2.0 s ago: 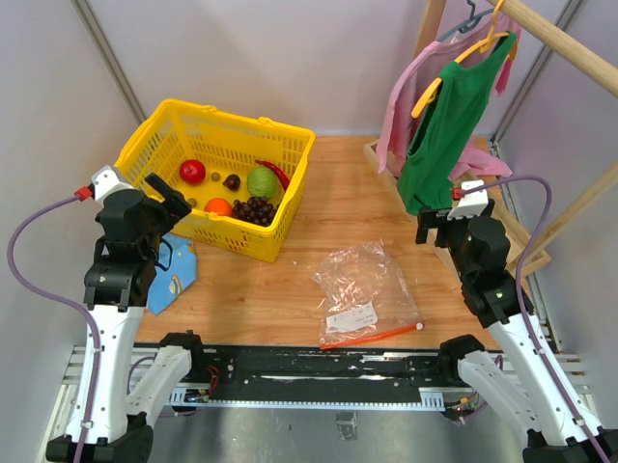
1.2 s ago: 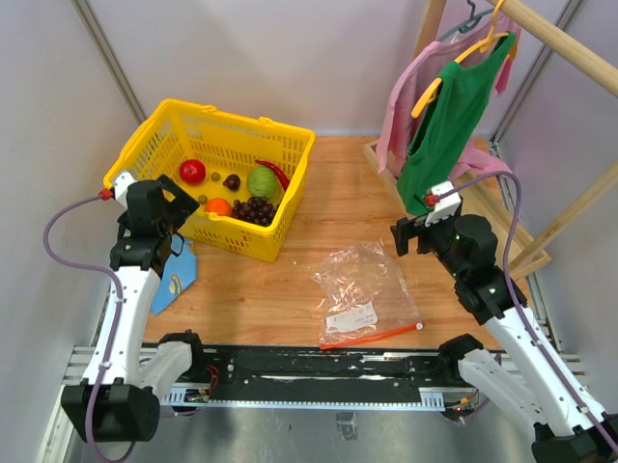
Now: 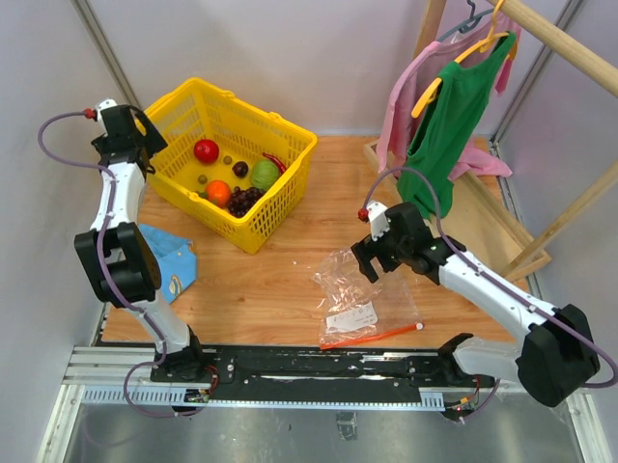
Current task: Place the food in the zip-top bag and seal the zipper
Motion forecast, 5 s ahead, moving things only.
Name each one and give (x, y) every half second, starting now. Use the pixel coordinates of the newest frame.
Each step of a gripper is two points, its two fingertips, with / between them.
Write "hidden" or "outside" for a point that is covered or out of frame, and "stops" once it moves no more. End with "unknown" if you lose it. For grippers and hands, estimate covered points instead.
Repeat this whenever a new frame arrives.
clear zip-top bag with orange zipper: (367, 295) (367, 295) (367, 294) (367, 288) (370, 281) (370, 281) (370, 281) (370, 281) (371, 279) (368, 263) (360, 235)
robot's left gripper: (128, 160)/(155, 141) (147, 154)/(179, 139) (228, 167)/(263, 165) (292, 220)/(322, 230) (305, 252)/(333, 267) (307, 266)/(335, 278) (308, 274)/(335, 286) (319, 289)/(336, 297) (338, 294)/(338, 294) (338, 272)/(338, 272) (335, 249)/(335, 249)
robot's right gripper: (361, 270)/(385, 249) (361, 284)/(385, 265) (364, 282)/(387, 268) (369, 270)/(380, 266) (367, 261)/(370, 259) (369, 284)/(397, 275) (369, 307)/(399, 298) (364, 303)/(393, 296) (362, 297)/(392, 290) (361, 285)/(387, 269) (356, 282)/(372, 253)

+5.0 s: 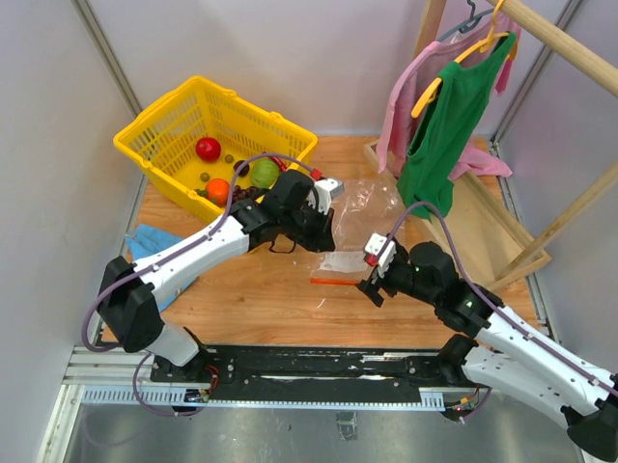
clear zip-top bag with orange zipper: (359, 233) (355, 228) (348, 231) (344, 237) (336, 243) (339, 245) (366, 241) (352, 231) (341, 229) (344, 227) (338, 225)
robot's left gripper: (335, 248)/(335, 248) (331, 243)/(331, 243) (331, 244)/(331, 244) (333, 246)/(333, 246) (312, 216)/(326, 221) (287, 199)/(311, 202) (289, 204)/(314, 207) (308, 219)/(333, 221) (315, 215)/(338, 216) (319, 224)/(326, 224) (326, 224)/(326, 224)
robot's right gripper: (356, 283)/(372, 253) (355, 282)/(367, 256) (364, 259)/(375, 243) (366, 253)/(369, 249) (363, 242)/(363, 241) (368, 242)/(369, 241) (373, 241)/(374, 240) (346, 228)/(347, 228) (336, 228)/(337, 228) (339, 223)/(340, 223) (347, 216)/(352, 216)

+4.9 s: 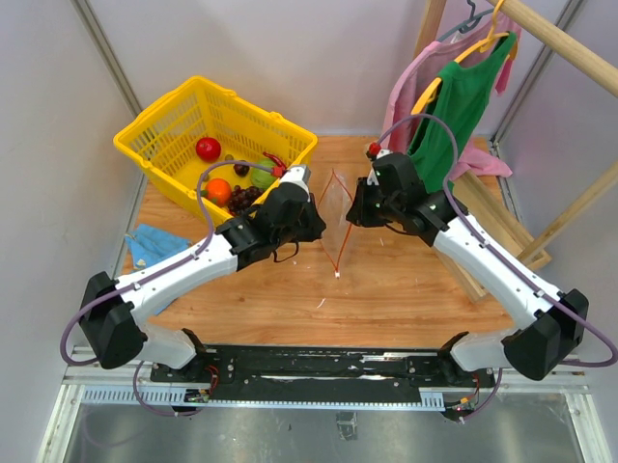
clear zip-top bag with orange zipper: (338, 225) (336, 229) (337, 226) (343, 222) (360, 231) (366, 239) (370, 232) (376, 229) stops
robot's left gripper: (325, 225)/(325, 225) (333, 224)/(333, 224) (332, 225)/(332, 225) (318, 227)/(318, 227) (320, 246)/(320, 246) (321, 250)/(323, 250) (313, 226)/(341, 230) (271, 181)/(303, 180) (245, 169)/(276, 167) (249, 165)/(276, 169) (256, 165)/(279, 172)
robot's right gripper: (348, 216)/(352, 216) (338, 225)/(350, 224) (336, 239)/(346, 237) (363, 223)/(363, 223) (387, 226)/(388, 226) (393, 226)/(394, 226) (386, 228)/(387, 228) (390, 227)/(391, 227) stops

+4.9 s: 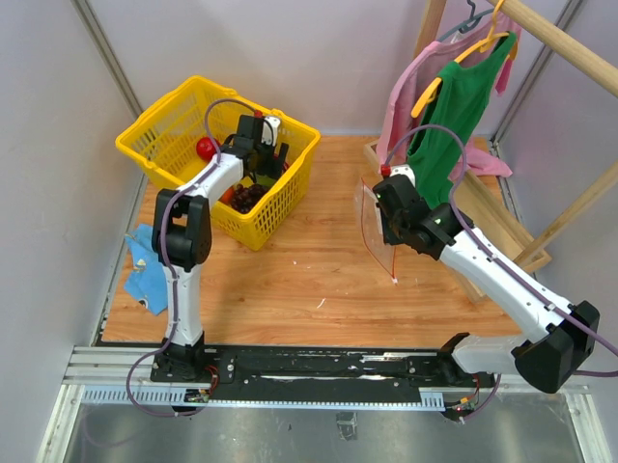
clear zip-top bag with orange zipper: (378, 230) (378, 230) (379, 229) (371, 226) (361, 222) (357, 222) (352, 222) (345, 221) (338, 223) (337, 229) (334, 230)
green cabbage: (267, 174) (267, 173) (255, 155) (252, 142) (289, 168) (325, 204) (325, 211) (321, 216) (322, 224) (339, 235) (345, 241)
robot's left gripper: (256, 165)/(280, 173) (265, 169)/(269, 170) (254, 150)/(257, 150) (245, 139)/(251, 139) (281, 165)/(286, 164) (319, 202)/(322, 201) (320, 203)/(324, 201) (311, 219)/(317, 216) (310, 222)/(326, 216) (303, 205)/(329, 200) (289, 206)/(316, 204)
robot's right gripper: (392, 231)/(393, 231) (391, 231)/(392, 231) (392, 231)/(393, 230) (381, 228)/(382, 228) (368, 223)/(369, 223) (358, 223)/(358, 222) (352, 222)/(352, 222) (334, 214)/(334, 214) (330, 216)/(330, 216) (336, 217)/(337, 217) (338, 216)/(339, 216)

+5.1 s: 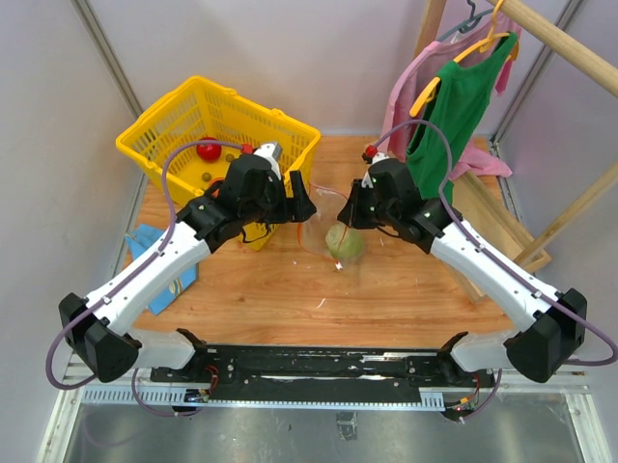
clear zip-top bag with orange zipper: (332, 229) (338, 225) (341, 223) stops
bunch of dark purple grapes: hidden (248, 198) (248, 198) (248, 198) (248, 198) (249, 196) (249, 184) (247, 158) (275, 151) (316, 194) (323, 218)
robot's left gripper: (287, 209)/(315, 208) (258, 166)/(289, 163) (233, 165)/(261, 157) (244, 192)/(266, 187) (247, 199)/(268, 195) (259, 195)/(260, 195) (250, 171)/(250, 171) (243, 145)/(244, 145) (271, 134)/(272, 134) (319, 178)/(320, 178) (338, 204)/(338, 204)
robot's right gripper: (340, 216)/(340, 216) (351, 217)/(352, 217) (357, 217)/(358, 217) (358, 218)/(359, 218) (359, 217)/(360, 217) (358, 217)/(359, 217) (358, 216)/(359, 216) (357, 216)/(358, 216) (354, 216)/(354, 216) stops

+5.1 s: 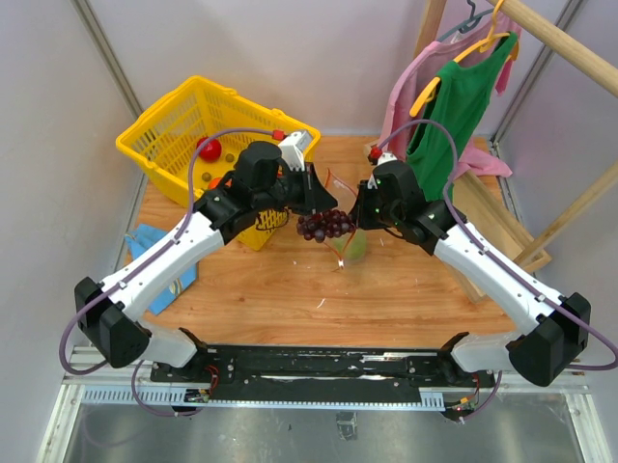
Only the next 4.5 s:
clear zip-top bag with orange zipper: (341, 221) (342, 225) (342, 229) (345, 234) stops
bunch of dark purple grapes: (324, 225) (319, 212) (327, 206) (329, 233) (331, 247) (332, 247) (333, 250) (335, 254) (333, 254) (330, 251)
robot's left gripper: (337, 203)/(337, 203) (322, 189)/(323, 189) (353, 197)/(353, 197) (348, 223)/(353, 225) (340, 213)/(360, 218) (299, 237)/(324, 237) (308, 255)/(333, 253) (322, 262)/(341, 258) (327, 240)/(343, 236) (308, 237)/(323, 235)

